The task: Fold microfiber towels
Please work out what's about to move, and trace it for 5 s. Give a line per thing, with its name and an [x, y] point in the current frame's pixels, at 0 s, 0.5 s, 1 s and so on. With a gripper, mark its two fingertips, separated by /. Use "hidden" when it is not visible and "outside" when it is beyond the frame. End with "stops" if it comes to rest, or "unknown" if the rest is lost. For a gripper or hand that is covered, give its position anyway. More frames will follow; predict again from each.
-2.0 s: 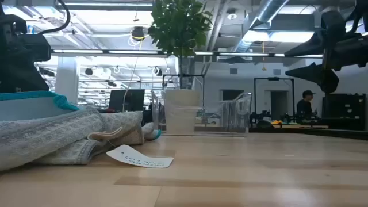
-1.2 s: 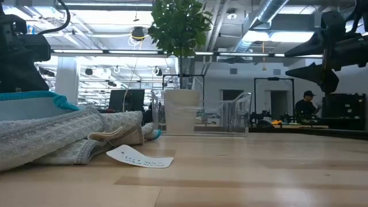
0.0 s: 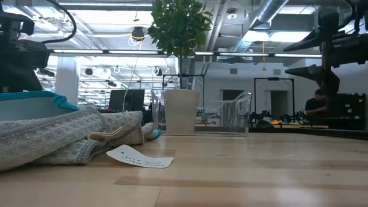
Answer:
robot's left gripper: [40, 87]/[40, 86] [74, 74]/[74, 73] [91, 30]/[91, 30] outside outside outside outside stops
robot's right gripper: [282, 51]/[285, 72] [282, 52]/[285, 74] [287, 14]/[282, 40] outside outside outside/[263, 4] outside/[262, 4] outside/[257, 10] outside/[256, 12] stops

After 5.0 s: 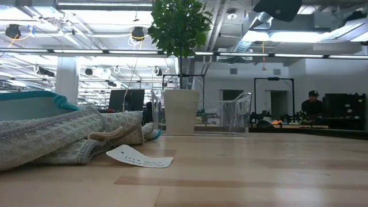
light blue microfiber towel with teal trim: [49, 112] [49, 112] [49, 112] [49, 112] [49, 112] [49, 113] [50, 113] [53, 90] [56, 62] [109, 64] [161, 67]
robot's right gripper: outside/[256, 12] outside/[256, 12] outside/[210, 6] outside/[140, 21] [52, 29]/[78, 55] [41, 107]/[76, 111] [55, 109]/[77, 111] [74, 118]/[76, 117] outside outside outside

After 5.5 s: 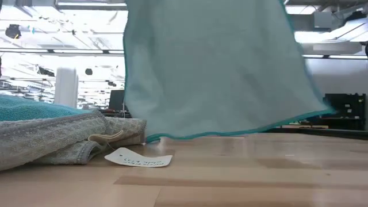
light blue microfiber towel with teal trim: [214, 69] [212, 68] [210, 68] [215, 74] [222, 81] [228, 92] [230, 114] [223, 127] [214, 136] [217, 140] [219, 142]
robot's left gripper: outside outside outside outside outside outside [141, 59]/[141, 59] [156, 77]/[156, 77] [158, 81]/[154, 80] [125, 58]/[112, 41] [89, 53]/[90, 32]
robot's right gripper: outside outside outside outside outside outside outside outside [358, 94]/[363, 88] outside outside

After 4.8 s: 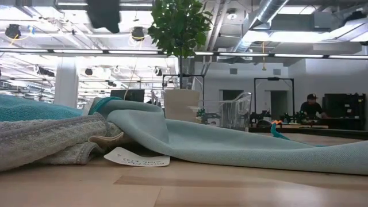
light blue microfiber towel with teal trim: [219, 142] [219, 142] [219, 142] [219, 142] [219, 142] [219, 142] [218, 141] [215, 129] [218, 93] [221, 65] [218, 76]
robot's left gripper: [116, 31]/[114, 8] [75, 74]/[73, 53] [93, 55]/[95, 24] [94, 71]/[99, 47] [101, 102]/[108, 89] [100, 105]/[104, 100] [98, 102]/[98, 102] [97, 87]/[97, 87] [131, 24]/[131, 24] [139, 9]/[139, 9] [150, 17]/[150, 17]
robot's right gripper: outside outside [367, 94]/outside [332, 130]/[363, 155] [333, 128]/[364, 155] [331, 129]/[361, 154] [326, 131]/[351, 151] [322, 119]/[323, 120] [290, 18]/[290, 18] [292, 10]/[292, 10] [285, 24]/[285, 24]

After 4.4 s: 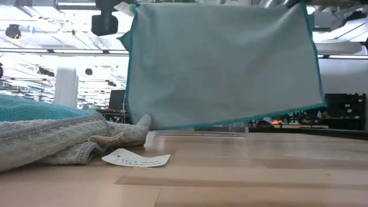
light blue microfiber towel with teal trim: [221, 64] [218, 75] [272, 97] [301, 107] [304, 108] [307, 109] [307, 109] [305, 109] [305, 109] [305, 109] [292, 107]
robot's left gripper: [138, 4]/[138, 4] [148, 21]/[148, 21] [136, 54]/[137, 50] [149, 82]/[157, 65] [174, 114]/[188, 102] [181, 137]/[197, 133] [193, 126]/[197, 125] [182, 132]/[188, 131] [174, 135]/[196, 129] [178, 141]/[187, 139] [181, 120]/[181, 120]
robot's right gripper: [290, 8]/[291, 8] [284, 24]/[285, 24] [305, 27]/[305, 27] [320, 46]/[321, 46] [318, 47]/[319, 48] [318, 47]/[319, 47] [318, 47]/[320, 47] [317, 46]/[318, 47] stops

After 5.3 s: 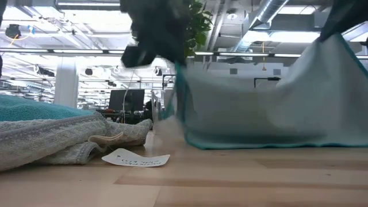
light blue microfiber towel with teal trim: [279, 105] [244, 64] [238, 83] [235, 84] [238, 89] [244, 104] [250, 120] [262, 132] [265, 134] [265, 140] [265, 140]
robot's left gripper: [186, 58]/[186, 58] [170, 15]/[170, 15] [158, 42]/[158, 42] [157, 24]/[157, 24] [168, 16]/[168, 16] [138, 52]/[138, 52] [131, 84]/[134, 80] [136, 86]/[145, 72] [134, 99]/[144, 84] [154, 78]/[164, 59] [177, 81]/[185, 69]
robot's right gripper: [319, 37]/[320, 38] [290, 4]/[291, 4] [295, 46]/[296, 46] [293, 42]/[294, 42] [287, 43]/[288, 43] [317, 74]/[319, 75] [347, 98]/[350, 99] [357, 105]/[359, 105] outside outside [352, 64]/[367, 70]

